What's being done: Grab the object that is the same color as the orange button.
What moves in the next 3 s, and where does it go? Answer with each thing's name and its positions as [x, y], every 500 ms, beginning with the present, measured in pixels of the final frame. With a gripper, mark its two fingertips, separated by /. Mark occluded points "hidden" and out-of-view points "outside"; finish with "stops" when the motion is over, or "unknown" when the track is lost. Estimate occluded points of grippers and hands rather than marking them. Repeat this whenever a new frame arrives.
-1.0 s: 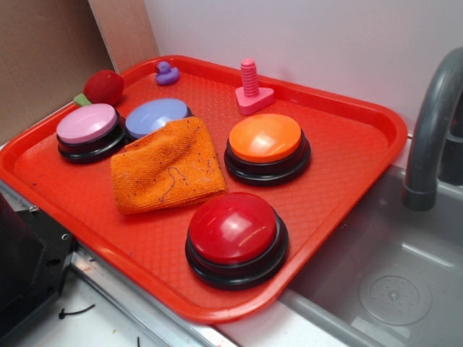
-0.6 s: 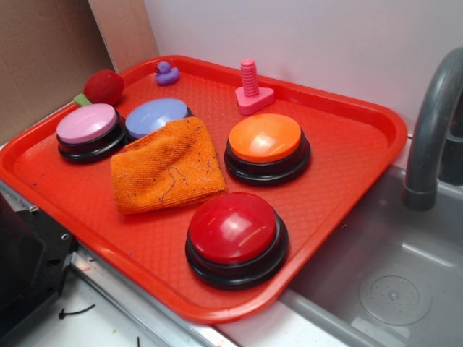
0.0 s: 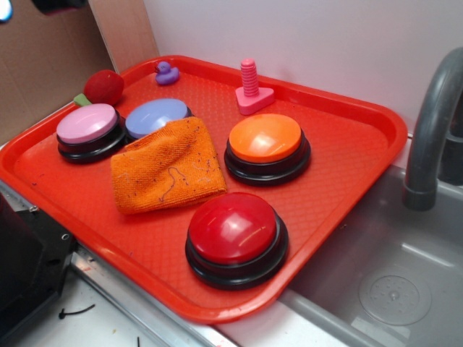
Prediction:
orange cloth: [168, 168] [168, 168] [168, 168] [173, 170] [156, 143] [121, 81] [99, 45]
robot's right gripper: [7, 17]/[68, 5] [87, 89]/[149, 74] [120, 158]/[176, 150] [144, 183]/[195, 172] [148, 166]/[178, 162] [124, 79]/[142, 79] [76, 19]/[91, 19]

